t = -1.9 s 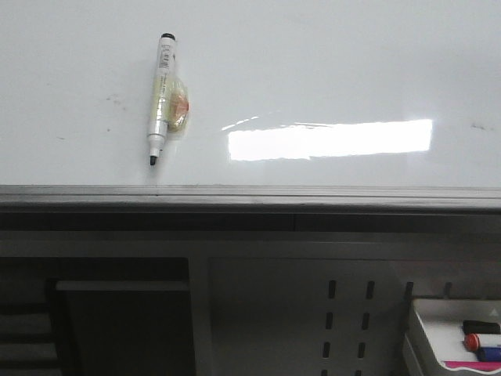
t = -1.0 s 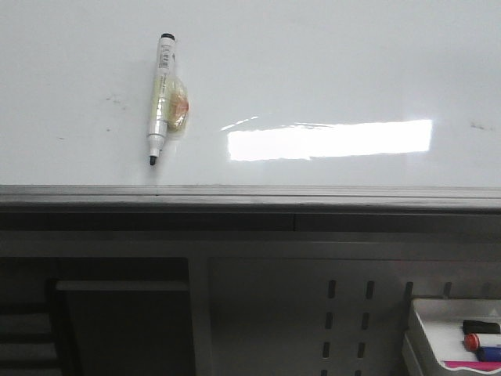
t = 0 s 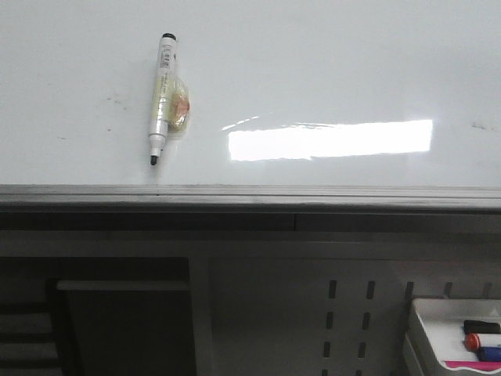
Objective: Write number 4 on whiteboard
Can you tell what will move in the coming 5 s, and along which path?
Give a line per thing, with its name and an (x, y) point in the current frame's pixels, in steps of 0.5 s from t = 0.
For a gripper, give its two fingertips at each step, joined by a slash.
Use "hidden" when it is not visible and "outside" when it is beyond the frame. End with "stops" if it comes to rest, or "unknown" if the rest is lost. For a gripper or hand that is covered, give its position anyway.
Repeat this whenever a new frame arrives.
white marker with taped magnet: (162, 99) (162, 99) (162, 99) (162, 99) (163, 98) (183, 87) (259, 50) (269, 58) (279, 65) (286, 65) (301, 79)
left gripper: outside outside outside (99, 65)/(50, 84) (174, 137)/(129, 144) (168, 143)/(145, 138) (194, 126)/(183, 83) (204, 137)/(197, 87) (213, 148)/(211, 91) (219, 147)/(218, 87) (204, 92)/(199, 49)
right gripper: outside outside outside outside outside outside outside outside (261, 125)/(278, 78) (270, 121)/(287, 74) (287, 134)/(302, 89)

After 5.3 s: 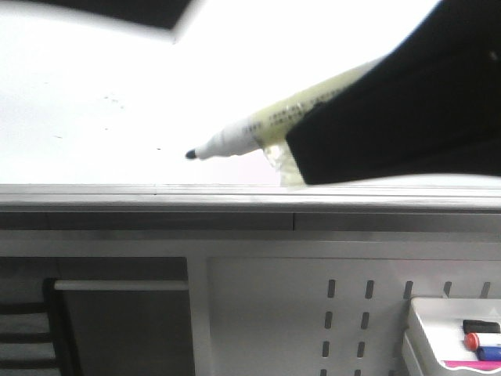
white marker with taped magnet: (321, 103) (328, 39) (314, 24) (335, 53) (333, 65) (294, 97) (316, 108) (392, 92) (387, 19) (365, 40) (353, 86)
right gripper: (296, 161)/(312, 117) (316, 76)/(326, 48) (307, 46)/(315, 25) (330, 71)/(335, 51) (328, 83)/(334, 62) (287, 117)/(294, 96) (309, 127)/(316, 106) (386, 110)/(395, 88) (389, 34)/(397, 17) (359, 57)/(369, 36) (344, 105)/(355, 82)

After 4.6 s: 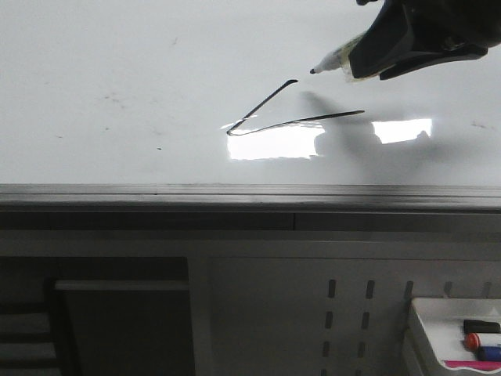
white marker with taped magnet: (361, 49) (351, 95) (342, 140) (338, 158) (349, 67) (307, 20) (269, 5) (264, 3) (264, 4) (261, 54) (258, 133)
left gripper: outside outside outside outside outside (51, 22)/(80, 2) (181, 51)/(180, 4) (221, 72)/(211, 17) (225, 85)/(214, 31) (215, 144)/(206, 84) (201, 236)/(196, 164)
right gripper: (352, 67)/(362, 45) (342, 114)/(353, 91) (333, 161)/(344, 137) (329, 179)/(341, 155) (346, 102)/(357, 70) (309, 72)/(323, 27) (274, 56)/(289, 8) (269, 53)/(285, 3) (268, 56)/(284, 6) (259, 114)/(275, 63) (246, 204)/(262, 149)

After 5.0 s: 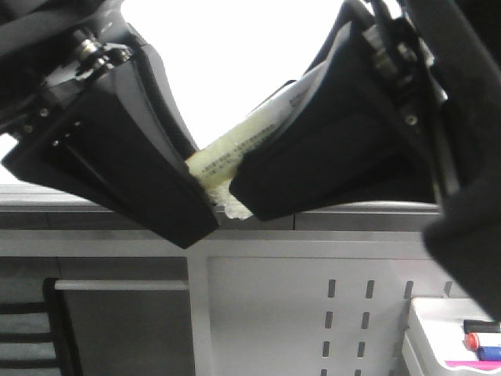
white marker with taped magnet: (258, 133) (257, 133) (262, 117) (247, 110) (233, 103) (219, 97) (208, 93) (197, 89) stops
left gripper: (201, 236)/(196, 164) (201, 236)/(196, 164) (211, 219)/(202, 153) (213, 201)/(198, 151) (214, 182)/(194, 150) (214, 166)/(190, 148) (211, 153)/(185, 145) (209, 141)/(181, 142) stops
right gripper: (246, 204)/(262, 149) (245, 204)/(261, 149) (208, 253)/(286, 98) outside outside outside outside outside outside outside outside

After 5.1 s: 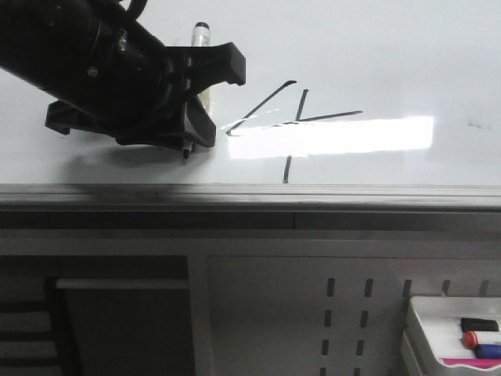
white marker with taped magnet: (196, 90) (194, 90) (181, 95) (176, 106) stops
left gripper: (211, 140)/(182, 143) (208, 140)/(179, 143) (207, 139)/(179, 144) (227, 132)/(176, 143) (225, 130)/(174, 143) (242, 122)/(169, 143) (237, 121)/(163, 143) (232, 119)/(157, 142) (224, 116)/(148, 140) (217, 110)/(139, 135) (210, 105)/(131, 130)

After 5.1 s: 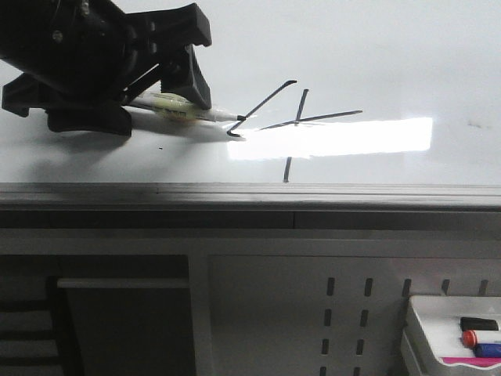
left gripper: (208, 104)/(129, 128) (200, 96)/(120, 121) (217, 86)/(131, 115) (209, 26)/(119, 67) outside outside outside outside outside outside outside

